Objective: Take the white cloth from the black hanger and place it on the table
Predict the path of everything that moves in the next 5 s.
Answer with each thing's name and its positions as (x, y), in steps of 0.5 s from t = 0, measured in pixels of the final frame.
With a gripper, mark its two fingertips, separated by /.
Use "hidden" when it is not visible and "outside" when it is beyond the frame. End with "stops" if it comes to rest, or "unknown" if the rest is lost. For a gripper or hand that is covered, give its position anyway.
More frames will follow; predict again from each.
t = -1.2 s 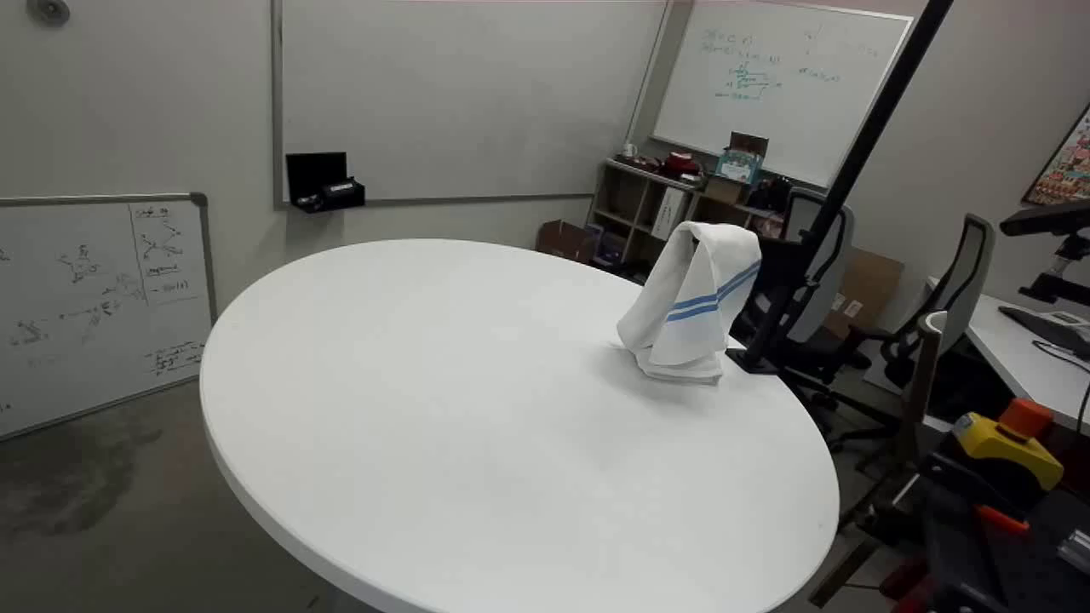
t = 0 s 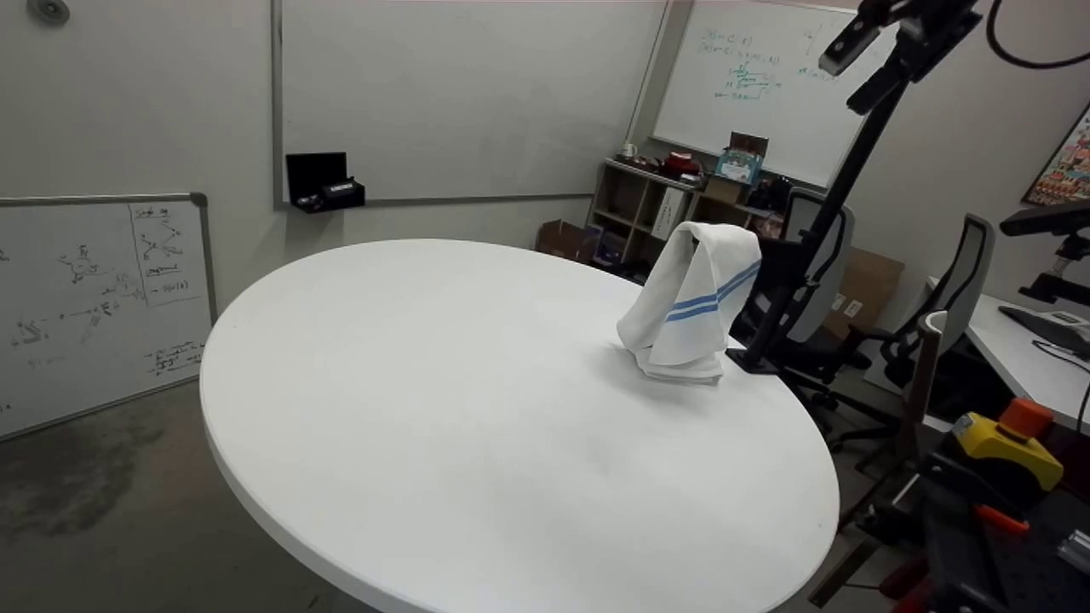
white cloth with blue stripes: (691, 303) (691, 303) (691, 303) (691, 303) (691, 303) (691, 304) (691, 304) (689, 301) (688, 297) (682, 277) (651, 195)
gripper: (851, 108)/(825, 72) (827, 152)/(783, 136) (785, 170)/(740, 159) (759, 198)/(716, 194) (744, 218)/(701, 215) (733, 226)/(691, 225) (731, 232)/(690, 231) (712, 234)/(694, 234) (698, 231)/(695, 231) (698, 194)/(695, 193) (705, 64)/(702, 62)

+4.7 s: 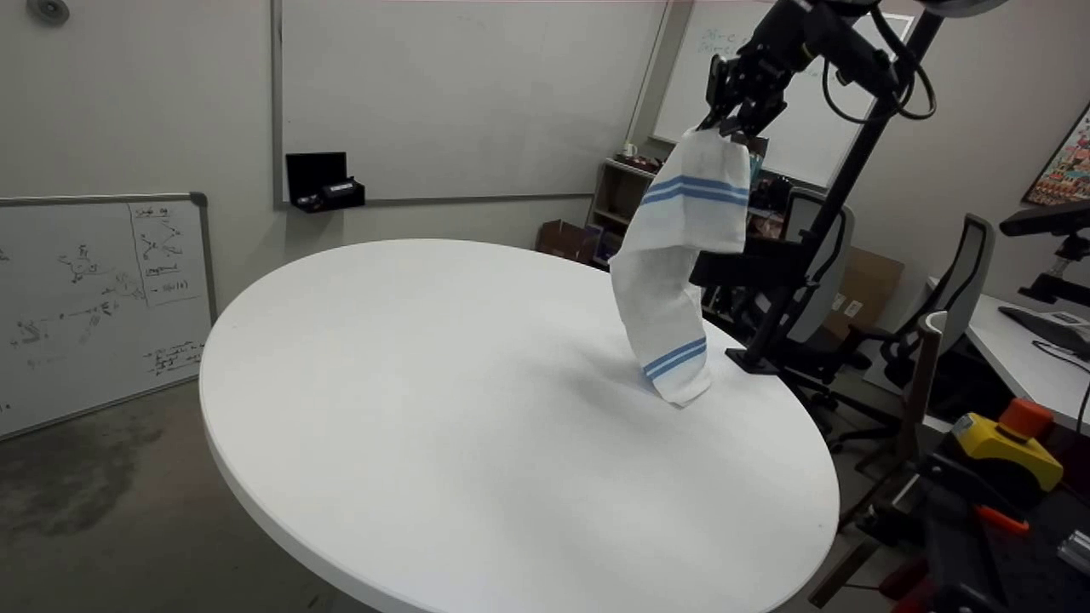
white cloth with blue stripes: (676, 259) (628, 139) (707, 179) (795, 230) (882, 281) (828, 323) (773, 365) (721, 405) (703, 421) (703, 443) (709, 461)
gripper: (701, 141)/(698, 139) outside outside outside (968, 62)/(971, 57) (929, 129)/(930, 125) (837, 193)/(836, 191) (772, 232)/(770, 231) (739, 254)/(737, 254) (742, 310)/(740, 311) (753, 349)/(748, 355)

